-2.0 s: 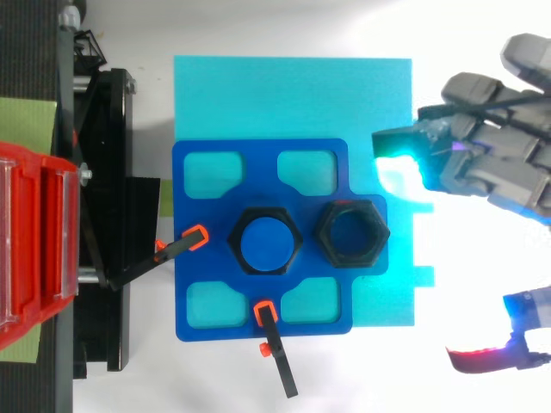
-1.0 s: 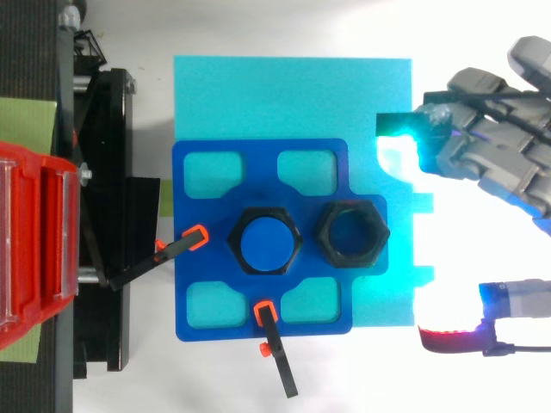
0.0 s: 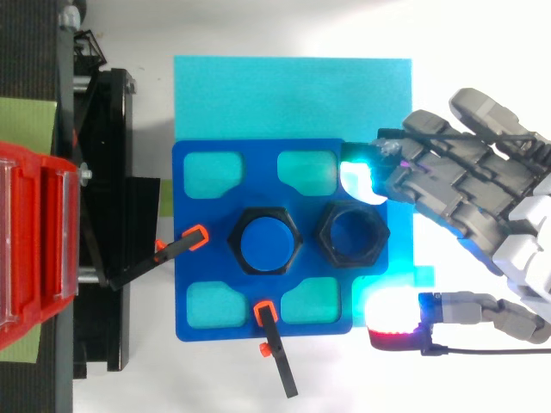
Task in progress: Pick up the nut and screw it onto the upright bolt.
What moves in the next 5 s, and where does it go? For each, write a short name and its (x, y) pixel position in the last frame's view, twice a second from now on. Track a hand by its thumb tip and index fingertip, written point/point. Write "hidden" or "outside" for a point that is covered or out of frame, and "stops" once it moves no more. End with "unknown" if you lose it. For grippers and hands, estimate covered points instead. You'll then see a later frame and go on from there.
black hex nut: (352, 233) (352, 233) (352, 233) (351, 234) (347, 236) (344, 239) (338, 237) (332, 233) (314, 234) (262, 246) (268, 245)
five-fingered robot hand: (384, 308)/(358, 184) (378, 303)/(354, 182) (372, 298)/(349, 180) (366, 295)/(345, 180) (361, 294)/(341, 183) (355, 294)/(338, 186) (354, 296)/(329, 177) (354, 300)/(318, 165) (342, 305)/(297, 160) (291, 310)/(244, 180) (293, 302)/(249, 185)

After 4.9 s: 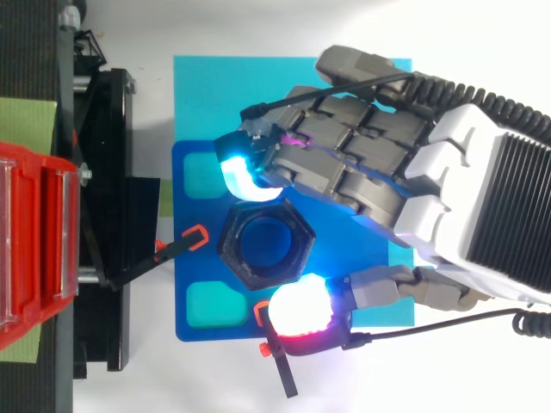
five-fingered robot hand: (293, 302)/(248, 184) (296, 304)/(254, 190) (292, 304)/(248, 190) (290, 304)/(244, 190) (290, 305)/(244, 191) (289, 306)/(244, 192) (290, 305)/(247, 191) (292, 302)/(249, 190) (292, 302)/(250, 189) (295, 299)/(255, 190) (297, 297)/(258, 189)

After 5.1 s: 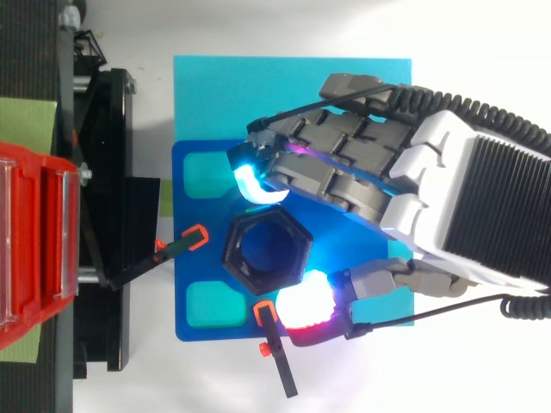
five-fingered robot hand: (297, 296)/(258, 189) (298, 293)/(259, 187) (300, 291)/(241, 163) (300, 294)/(227, 160) (295, 306)/(214, 168) (292, 337)/(206, 198) (289, 355)/(211, 225) (291, 347)/(218, 220) (294, 330)/(228, 209) (299, 317)/(241, 198) (304, 303)/(255, 187)

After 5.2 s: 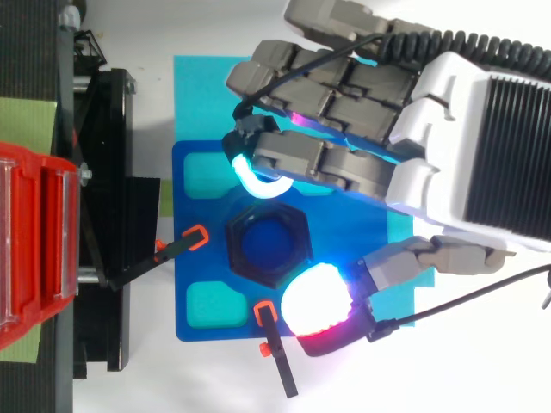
five-fingered robot hand: (307, 298)/(260, 182) (299, 330)/(232, 204) (291, 363)/(205, 226) (286, 386)/(186, 244) (297, 373)/(203, 245) (304, 343)/(226, 225) (311, 309)/(251, 201) (316, 284)/(268, 181) (309, 315)/(227, 197) (289, 376)/(179, 250) (283, 399)/(176, 280)

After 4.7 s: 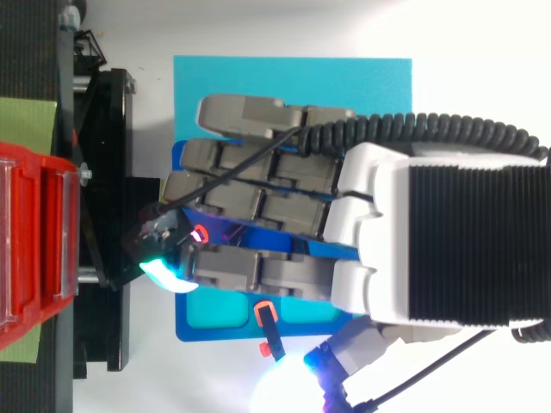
five-fingered robot hand: (280, 401)/(167, 277) (286, 397)/(182, 281) (291, 375)/(199, 269) (297, 338)/(215, 238) (298, 303)/(232, 210) (301, 282)/(265, 196) (296, 288)/(249, 186) (281, 326)/(197, 212) (273, 347)/(179, 233) (276, 340)/(196, 233) (283, 321)/(218, 222)

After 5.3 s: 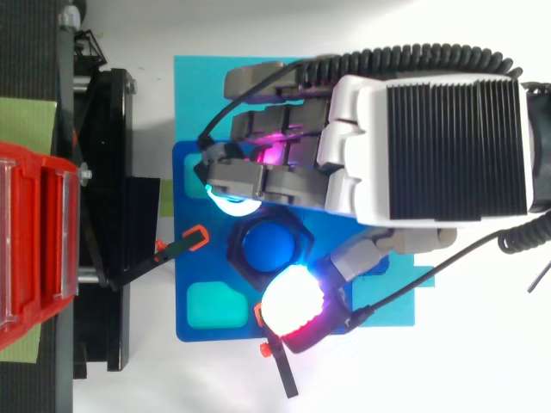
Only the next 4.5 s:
five-fingered robot hand: (284, 299)/(233, 204) (290, 266)/(266, 188) (287, 284)/(231, 196) (280, 315)/(180, 210) (280, 331)/(165, 223) (285, 331)/(182, 231) (289, 326)/(202, 232) (290, 314)/(221, 222) (295, 285)/(250, 201) (303, 254)/(281, 182)

